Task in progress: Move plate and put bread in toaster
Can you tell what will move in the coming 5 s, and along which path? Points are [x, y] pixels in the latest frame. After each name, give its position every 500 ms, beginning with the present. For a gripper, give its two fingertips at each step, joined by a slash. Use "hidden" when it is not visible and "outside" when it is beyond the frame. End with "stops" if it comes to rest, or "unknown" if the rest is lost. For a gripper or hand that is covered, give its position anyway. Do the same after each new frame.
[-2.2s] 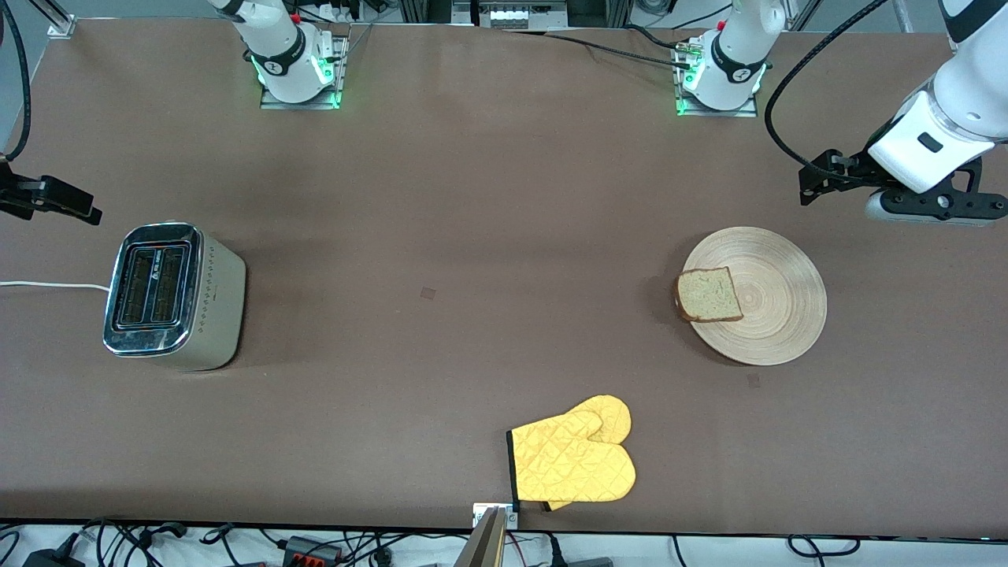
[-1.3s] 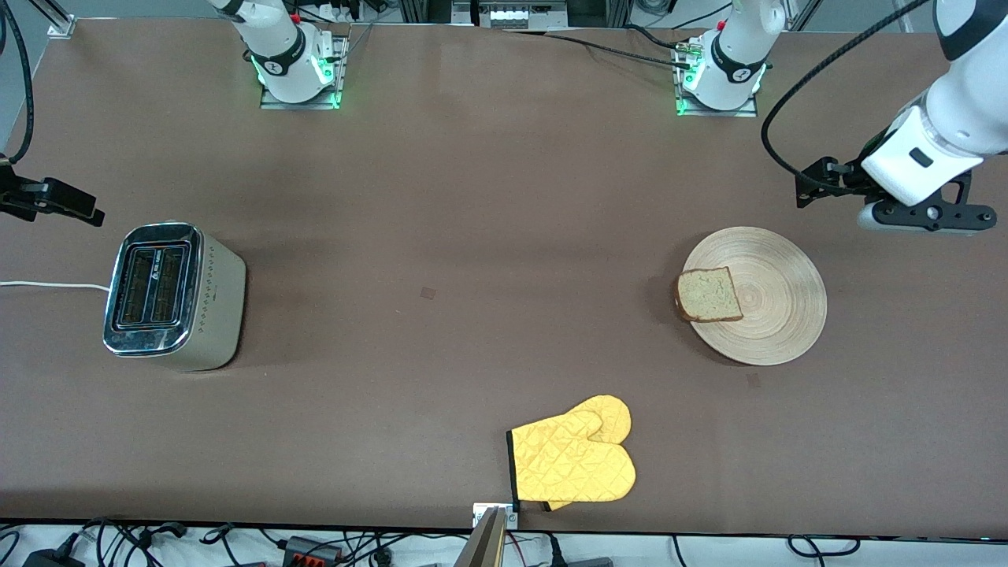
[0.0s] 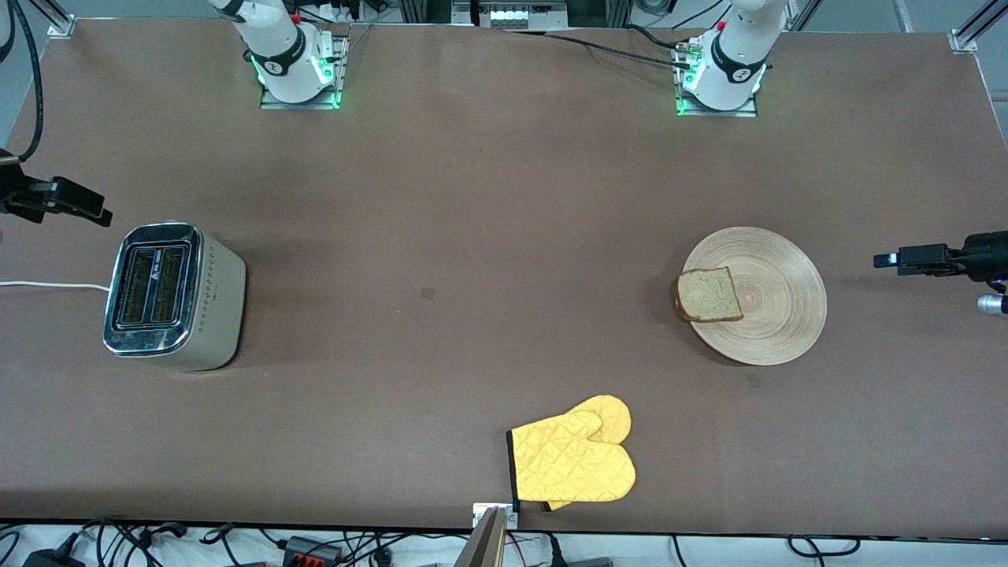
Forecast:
round wooden plate: [754, 296] [754, 296] [754, 296] [753, 295] [739, 293] [680, 294] [564, 284] [467, 277] [439, 270] stops
slice of bread: [709, 294] [709, 294] [709, 294] [706, 294] [689, 293] [628, 290] [512, 274] [417, 273] [391, 268] stops
robot's left gripper: [874, 263]/[895, 270] [845, 280]/[854, 289] [816, 284]/[821, 290] [806, 287]/[807, 288] [798, 283]/[799, 284] [746, 290]/[746, 291] [623, 290]/[625, 291] [523, 274]/[525, 275] [492, 264]/[494, 265] [489, 266]/[499, 271] [542, 285]/[556, 299]
robot's right gripper: [45, 218]/[107, 220] [46, 218]/[108, 220] [47, 218]/[109, 220] [47, 218]/[109, 220] [48, 217]/[110, 219] [48, 217]/[109, 219] [48, 217]/[109, 219] [49, 217]/[110, 219] [50, 217]/[111, 219] [90, 225]/[152, 222] [185, 255]/[236, 248]

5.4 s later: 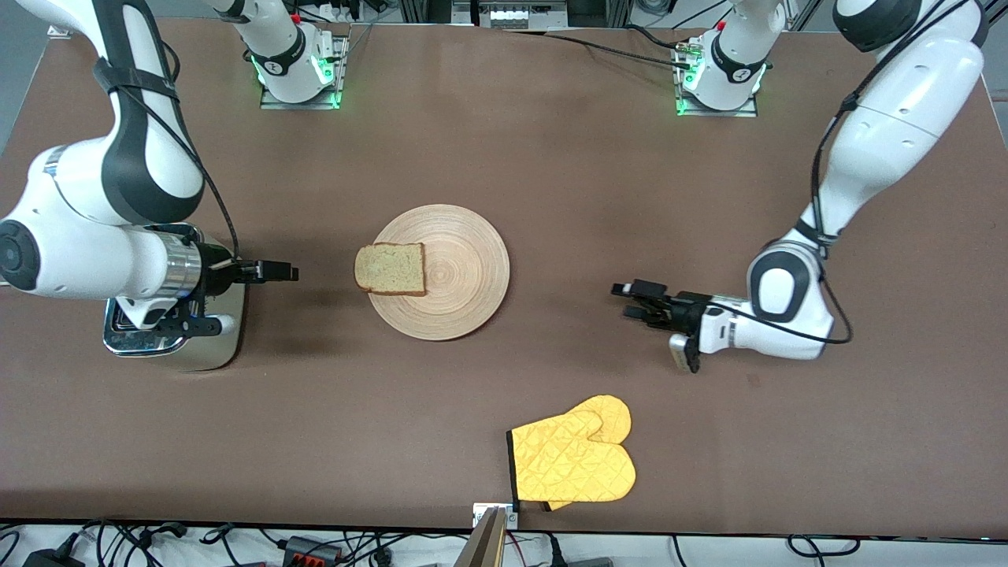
slice of bread: [391, 268] [391, 268] [391, 268] [391, 268] [391, 268] [391, 268] [391, 268] [392, 268] [387, 272] [360, 273] [286, 256]
robot's left gripper: [613, 289]/[624, 310] [685, 274]/[701, 298] [697, 254]/[733, 279] [744, 245]/[798, 263] [792, 239]/[855, 250] [831, 225]/[894, 228] [833, 209]/[898, 211] [827, 209]/[892, 213] stops
robot's right gripper: [253, 276]/[295, 274] [303, 282]/[337, 284] [322, 279]/[350, 280] [337, 278]/[360, 275] [353, 278]/[377, 272] [361, 279]/[377, 274] [360, 275]/[373, 271] [361, 274]/[372, 271] [359, 276]/[361, 275] [340, 281]/[342, 280] [257, 256]/[260, 255]

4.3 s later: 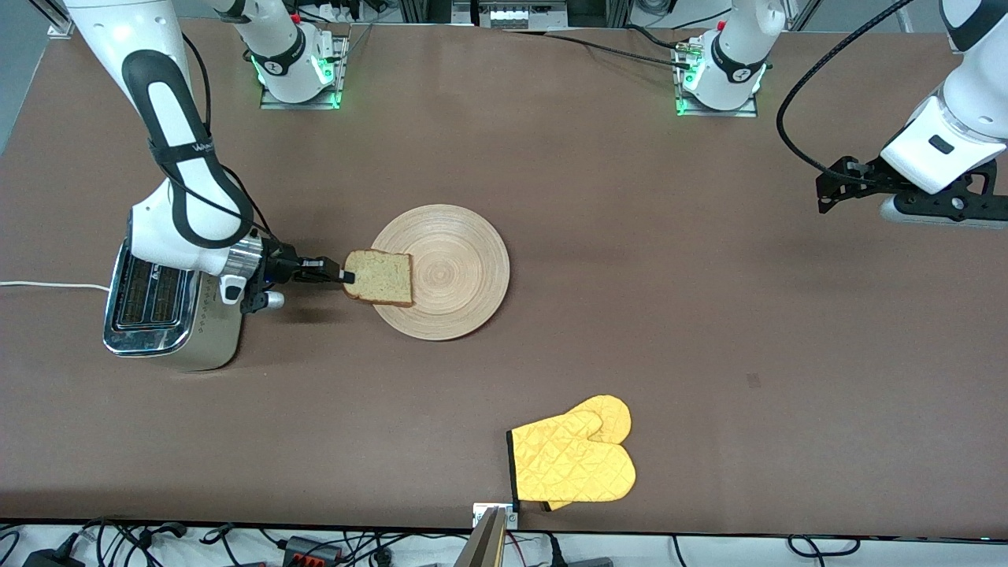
slice of bread: [380, 277] [322, 266] [205, 234] [133, 250] [125, 273] [138, 278] [148, 281] [157, 284] [166, 288] stops
robot's left gripper: [823, 208]/[887, 212] [823, 208]/[887, 212] [819, 204]/[884, 208] [818, 202]/[882, 206] [818, 202]/[882, 206] [817, 201]/[881, 205] [817, 201]/[881, 205] [817, 201]/[881, 205] [814, 194]/[877, 198] [804, 190]/[868, 196] [806, 199]/[868, 205]
robot's right gripper: [351, 279]/[354, 278] [296, 268]/[299, 267] [167, 226]/[171, 225] [82, 255]/[88, 255] [88, 279]/[93, 278] [107, 285]/[113, 285] [121, 298]/[126, 298] [127, 303]/[148, 301] [106, 300]/[163, 294] [63, 290]/[124, 285] [56, 277]/[114, 272]

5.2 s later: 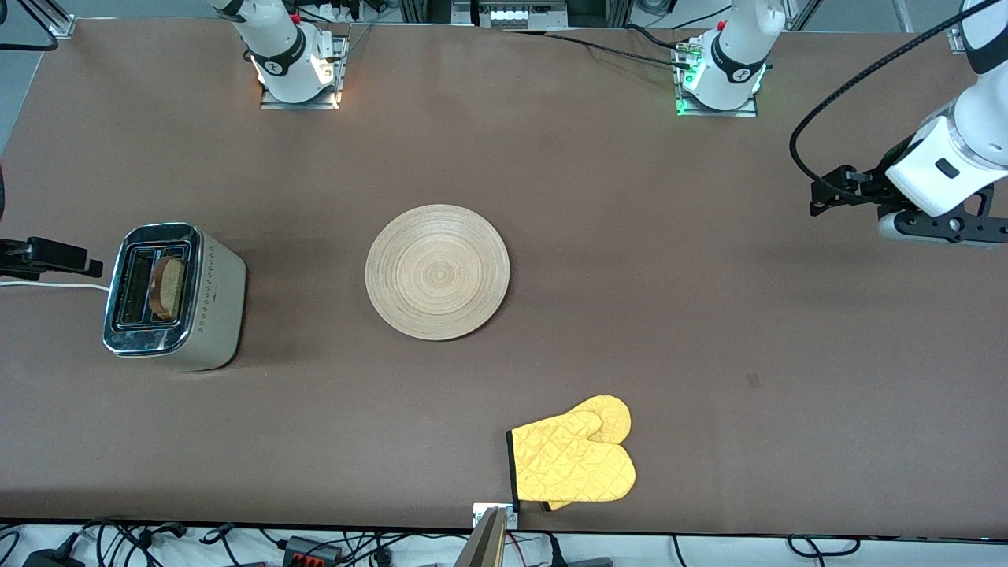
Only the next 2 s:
robot's right gripper: [42, 273]/[99, 270] [7, 237]/[77, 235] [25, 200]/[89, 199] [37, 196]/[100, 196] [45, 207]/[106, 206]

